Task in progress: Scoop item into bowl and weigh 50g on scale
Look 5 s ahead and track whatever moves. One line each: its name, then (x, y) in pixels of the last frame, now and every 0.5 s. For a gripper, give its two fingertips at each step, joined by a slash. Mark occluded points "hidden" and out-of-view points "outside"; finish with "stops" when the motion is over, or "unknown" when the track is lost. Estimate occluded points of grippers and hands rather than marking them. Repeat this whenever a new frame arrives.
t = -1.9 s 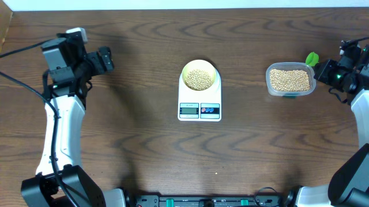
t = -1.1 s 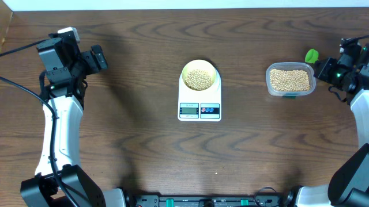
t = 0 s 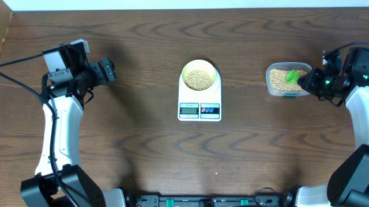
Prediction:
robot's left gripper: (86, 70)/(112, 64) (95, 71)/(121, 66) (103, 70)/(128, 66) stops
robot's right gripper: (300, 80)/(300, 80) (301, 78)/(301, 78) (294, 75)/(295, 76) (295, 65)/(307, 69) (300, 38)/(325, 45) stops

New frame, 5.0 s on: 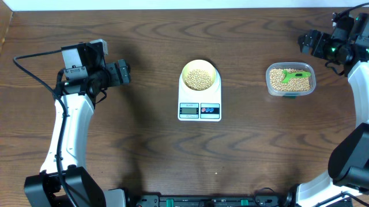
robot's right gripper: (300, 38)/(325, 45) (300, 38)/(325, 45) (300, 38)/(325, 45) (300, 38)/(325, 45) (300, 38)/(325, 45) (300, 38)/(325, 45) (299, 39)/(325, 46) (307, 28)/(335, 34) (321, 55)/(360, 58) (281, 150)/(312, 153) (296, 149)/(342, 139)

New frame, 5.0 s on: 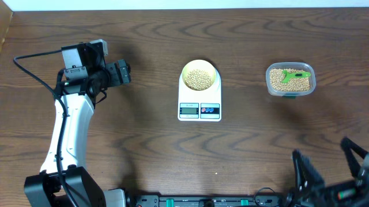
robot's right gripper: (296, 149)/(342, 139) (318, 176)/outside outside outside outside (319, 137)/outside (313, 108)/(360, 111) (303, 107)/(344, 110) (301, 111)/(337, 115) (297, 114)/(332, 119) (297, 114)/(332, 119)

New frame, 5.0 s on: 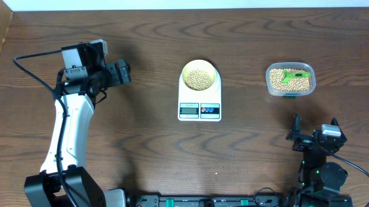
robot's left gripper: (103, 71)/(129, 67) (103, 71)/(129, 67) (103, 71)/(129, 67) (103, 71)/(129, 67) (104, 72)/(129, 68) (103, 60)/(133, 60) (77, 61)/(120, 67) (69, 89)/(116, 97) (81, 117)/(125, 126) (84, 116)/(127, 124) (94, 107)/(131, 112)

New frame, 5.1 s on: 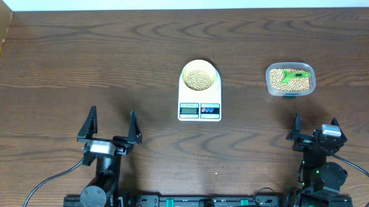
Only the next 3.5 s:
robot's left gripper: (95, 108)/(132, 112) (95, 111)/(128, 110) (102, 118)/(132, 116) stops

